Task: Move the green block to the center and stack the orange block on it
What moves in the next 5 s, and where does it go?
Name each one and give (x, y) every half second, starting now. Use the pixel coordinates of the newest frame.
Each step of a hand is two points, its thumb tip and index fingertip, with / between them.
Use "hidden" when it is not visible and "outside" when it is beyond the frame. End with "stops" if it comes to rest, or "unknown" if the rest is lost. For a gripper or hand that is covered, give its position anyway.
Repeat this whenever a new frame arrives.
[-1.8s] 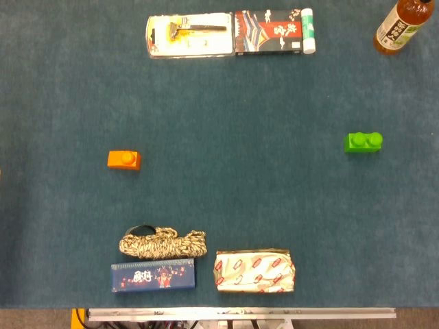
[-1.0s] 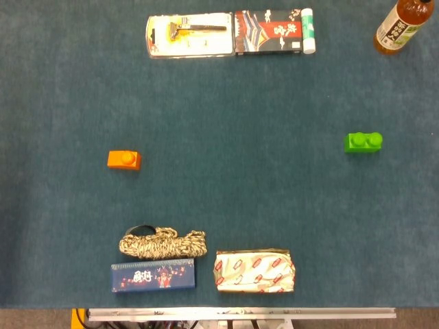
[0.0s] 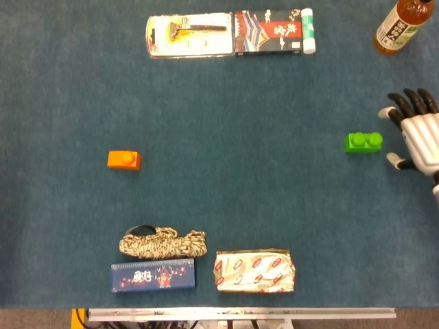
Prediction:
green block: (363, 143) (363, 141) (363, 140) (362, 139) (360, 135) (338, 131) (287, 132) (237, 138) (226, 134) (224, 136) (222, 135)
right robot hand: (389, 156)/(381, 115) (378, 152)/(372, 119) (368, 149)/(364, 123) (365, 149)/(363, 128) (364, 145)/(361, 124) (342, 141)/(337, 120) (292, 142)/(283, 122) (244, 147)/(234, 127) (231, 143)/(223, 123) (230, 144)/(221, 125) (228, 143)/(219, 125)

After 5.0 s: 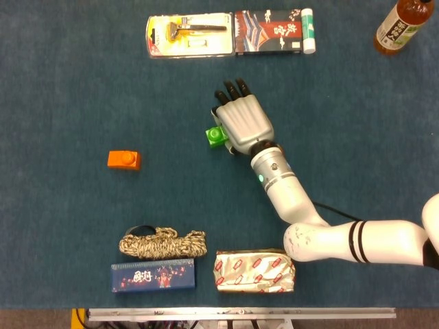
left robot hand: outside outside outside outside (8, 185)/(9, 143) (52, 178)/(59, 138) (85, 170)/(95, 134) (105, 174)/(115, 134) (120, 176)/(130, 134) (123, 173)/(132, 131) (120, 168)/(128, 129)
right robot hand: (228, 143)/(219, 125) (226, 144)/(213, 120) (229, 144)/(212, 114) (271, 137)/(251, 103) (354, 145)/(334, 108) (426, 174)/(417, 130) outside outside outside outside outside

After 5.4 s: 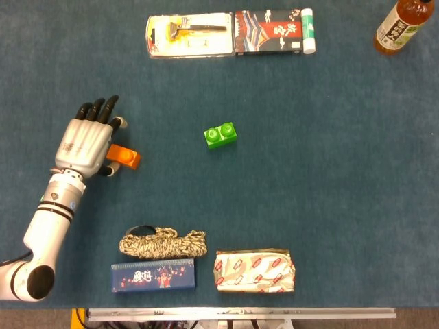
orange block: (123, 156) (124, 156) (124, 156) (125, 155) (133, 158) (149, 157) (166, 158) (176, 157) (184, 156) (190, 153) (193, 147)
left robot hand: (117, 164)/(125, 126) (123, 167)/(130, 137) (123, 167)/(129, 143) (124, 166)/(128, 145) (132, 168)/(135, 148) (148, 168)/(154, 147) (165, 168)/(172, 147) (175, 167)/(182, 146) (183, 166)/(189, 145) (189, 163)/(194, 142) (192, 157)/(197, 136)

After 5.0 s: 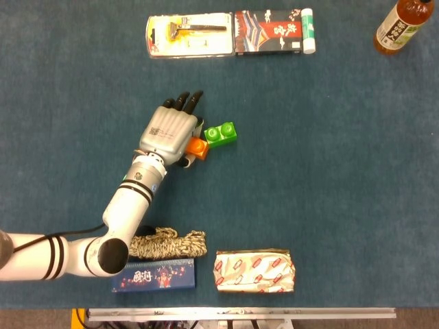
orange block: (193, 147) (191, 139) (188, 131) (188, 125) (193, 123) (213, 127) (217, 121) (216, 119) (218, 121) (217, 124) (217, 125)
left robot hand: (192, 157)/(197, 136) (190, 149)/(195, 129) (188, 142)/(193, 121) (188, 136)/(193, 115) (192, 134)/(198, 111) (211, 138)/(217, 115) (215, 133)/(222, 110) (216, 130)/(222, 108) (216, 132)/(222, 110) (216, 135)/(223, 113) (216, 137)/(223, 115)

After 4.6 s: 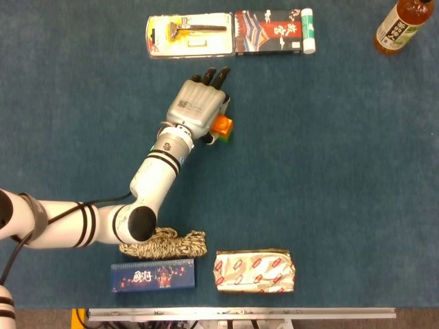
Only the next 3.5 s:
left robot hand: (215, 136)/(223, 113) (216, 137)/(224, 115) (207, 139)/(226, 91) (163, 150)/(187, 91) (97, 165)/(114, 108) (56, 176)/(63, 124) (26, 175)/(24, 127) (11, 167)/(5, 119)

